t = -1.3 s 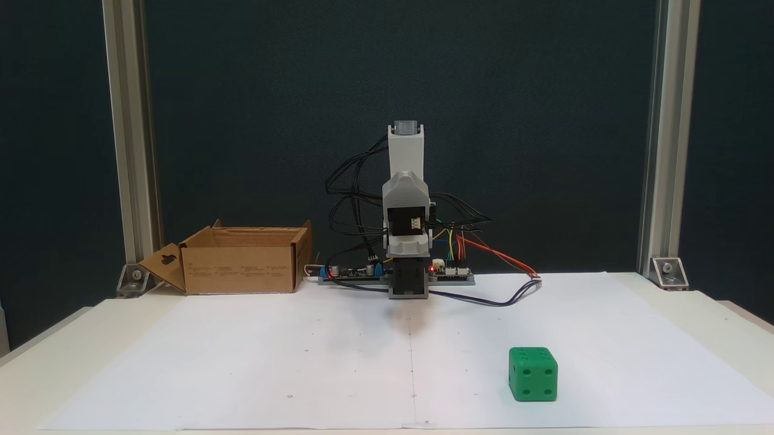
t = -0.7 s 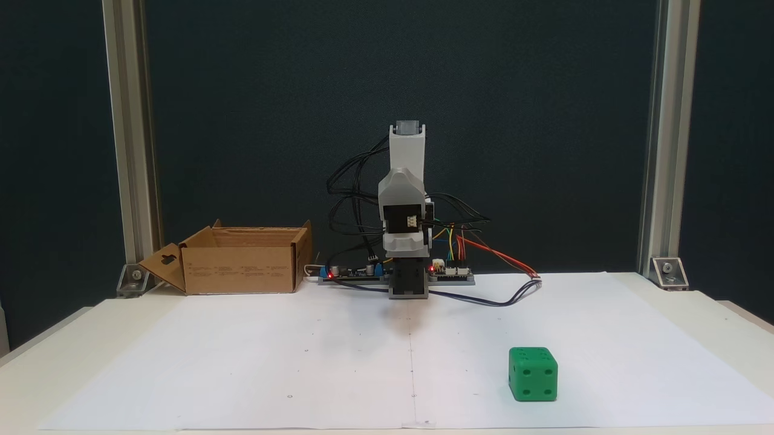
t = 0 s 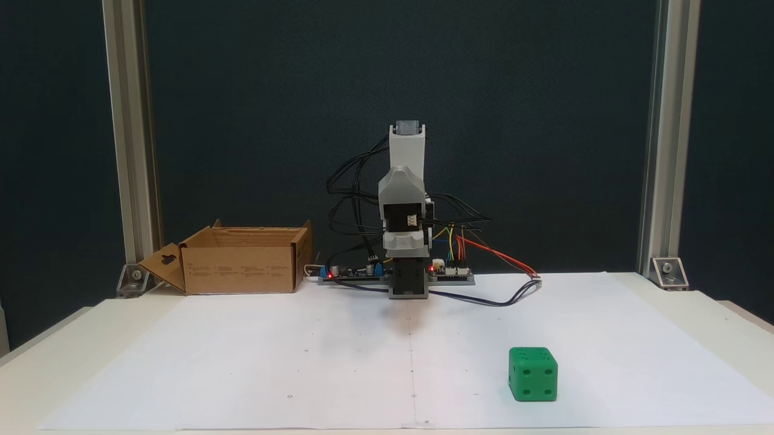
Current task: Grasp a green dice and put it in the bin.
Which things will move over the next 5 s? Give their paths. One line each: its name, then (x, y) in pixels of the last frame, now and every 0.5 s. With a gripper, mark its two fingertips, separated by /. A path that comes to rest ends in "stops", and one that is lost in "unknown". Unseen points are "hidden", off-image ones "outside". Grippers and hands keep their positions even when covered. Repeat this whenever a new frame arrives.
gripper: (403, 182)/(408, 235) (404, 181)/(408, 233) (398, 165)/(404, 219) (419, 234)/(425, 254) (445, 261)/(449, 251) (496, 231)/(493, 231) (510, 216)/(507, 219) (528, 273)/(521, 264) (526, 309)/(521, 291) stops

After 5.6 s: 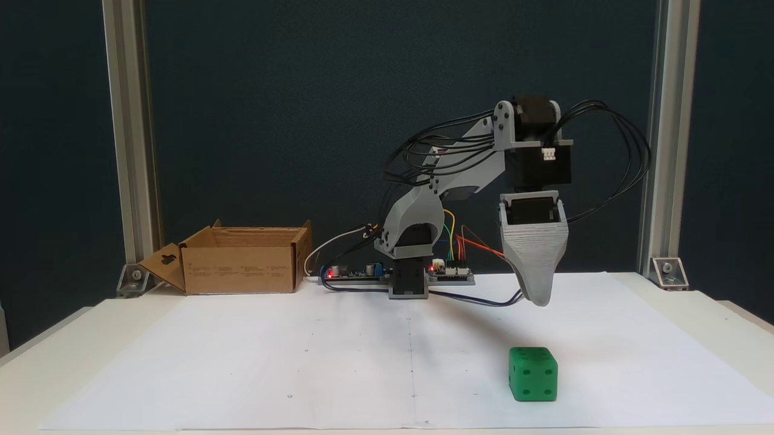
green dice: (533, 375) (533, 375) (533, 375) (533, 375) (533, 375) (533, 375) (533, 375) (532, 374) (528, 374) (510, 359) (434, 286)
gripper: (547, 319)/(538, 303) (547, 333)/(538, 314) (544, 357)/(535, 332) (541, 372)/(533, 344) (538, 389)/(531, 357) (536, 402)/(530, 368) (540, 408)/(533, 376) (539, 407)/(534, 382) (536, 402)/(533, 386) (519, 403)/(519, 386) (471, 334)/(476, 327)

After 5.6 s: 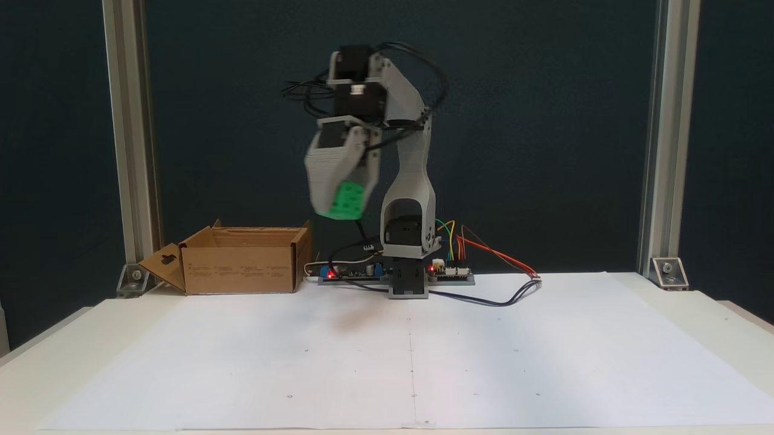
green dice: (343, 199) (299, 179) (261, 190) (255, 225) (243, 238) (226, 256) hidden hidden hidden hidden hidden
gripper: (320, 215)/(338, 219) (275, 187)/(295, 192) (241, 198)/(260, 202) (243, 230)/(260, 232) (238, 231)/(257, 234) (227, 228)/(252, 233) (202, 170)/(229, 186) (288, 155)/(320, 185) (429, 183)/(430, 220) (408, 193)/(411, 240) (401, 206)/(402, 255)

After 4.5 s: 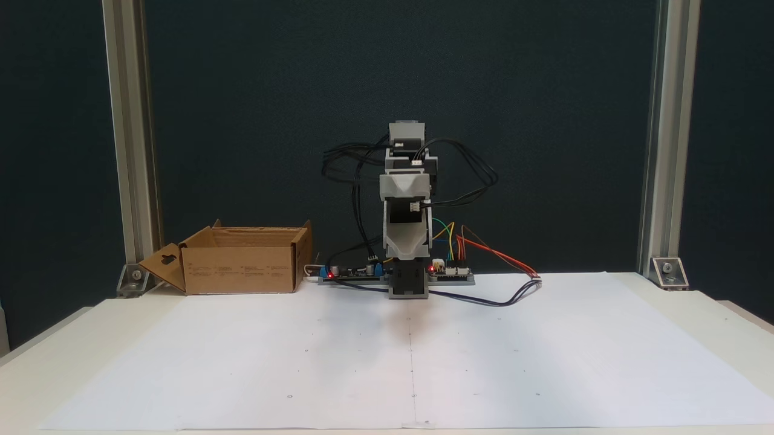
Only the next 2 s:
gripper: (408, 193)/(411, 240) (401, 206)/(402, 255) (402, 166)/(402, 217) stops

